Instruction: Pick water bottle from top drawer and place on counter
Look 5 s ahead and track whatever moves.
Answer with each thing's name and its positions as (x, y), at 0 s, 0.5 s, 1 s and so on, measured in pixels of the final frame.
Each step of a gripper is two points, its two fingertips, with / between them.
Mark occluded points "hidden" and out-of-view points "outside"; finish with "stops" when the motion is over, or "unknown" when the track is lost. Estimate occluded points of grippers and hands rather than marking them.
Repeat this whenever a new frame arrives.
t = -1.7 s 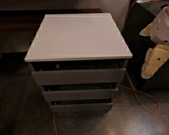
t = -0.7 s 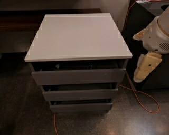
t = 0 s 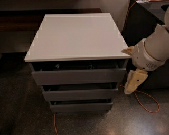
robot gripper with yellow fingers: (122, 51)/(126, 93) (112, 58)/(116, 98) (108, 60)/(112, 99) (104, 64)/(110, 101) (102, 66)/(108, 101) (100, 67)/(106, 99) (98, 68)/(105, 97) (99, 67)/(104, 93) (98, 67)/(102, 88) (98, 69)/(100, 84) (99, 71)/(100, 82)

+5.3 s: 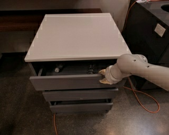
grey drawer: (79, 74) (79, 75) (79, 76) (79, 78) (79, 78) (79, 80) (78, 82) stops
clear water bottle: (91, 66) (92, 67) (92, 68) (92, 70) (92, 70) (92, 73) (92, 75) (93, 75) stops
blue-labelled bottle with white cap: (61, 62) (61, 63) (61, 64) (61, 66) (60, 66) (60, 69) (60, 71) (60, 71) stops
beige paper bowl: hidden hidden hidden (84, 55) (84, 55) (84, 57) (84, 59) (84, 59) stops
robot gripper with yellow fingers: (99, 72)/(100, 81) (99, 74)/(100, 83) (99, 75)/(100, 84) (98, 78)/(99, 86) (98, 80)/(99, 87) (97, 83)/(98, 90) (97, 86)/(97, 93) (96, 87)/(96, 93) (95, 88)/(95, 94) (92, 82)/(95, 96) (90, 70)/(95, 94)

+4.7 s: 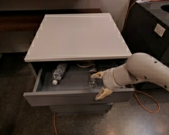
grey drawer: (79, 83) (79, 83) (79, 83) (79, 83) (79, 83) (79, 84) (79, 85) (79, 86) (79, 88) (79, 90) (79, 93)
clear water bottle: (93, 76) (93, 76) (93, 76) (93, 76) (93, 76) (93, 77) (93, 78) (93, 80) (94, 82) (94, 85) (95, 89)
blue-labelled bottle with white cap: (60, 72) (60, 72) (60, 72) (60, 72) (60, 72) (60, 73) (60, 74) (60, 76) (60, 78) (59, 80) (59, 84)
beige paper bowl: (85, 60) (85, 60) (85, 60) (85, 60) (85, 60) (85, 61) (85, 61) (85, 64) (85, 66) (85, 68) (85, 71)
robot gripper with yellow fingers: (91, 76)/(96, 99) (90, 67)/(95, 91) (92, 69)/(94, 83) (93, 76)/(94, 78) (93, 82)/(94, 84) (93, 85)/(94, 87) (93, 89)/(94, 90) (93, 92)/(94, 94) (94, 95)/(95, 97) (94, 98)/(95, 101) (93, 104)/(94, 106)

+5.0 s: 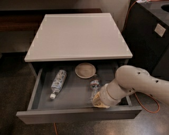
robot gripper with yellow fingers: (93, 104)/(94, 106) (92, 104)/(94, 107) (92, 101)/(93, 104) (92, 90)/(96, 98) (90, 79)/(102, 98) (88, 72)/(107, 99) (85, 75)/(109, 98) (83, 79)/(110, 96) (81, 82)/(110, 97) (80, 85)/(109, 97) (83, 89)/(104, 98)

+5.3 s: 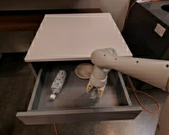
clear water bottle: (95, 89) (95, 88) (94, 88) (91, 86) (89, 83) (88, 78) (88, 69) (87, 59) (82, 49) (81, 47) (81, 47)
robot gripper with yellow fingers: (87, 93)/(100, 98) (87, 91)/(99, 97) (87, 89)/(98, 96) (83, 86)/(93, 95) (81, 83)/(91, 92) (80, 77)/(90, 87) (81, 68)/(91, 78) (80, 59)/(89, 67) (74, 49)/(83, 56) (73, 46)/(80, 54) (74, 46)/(80, 53)

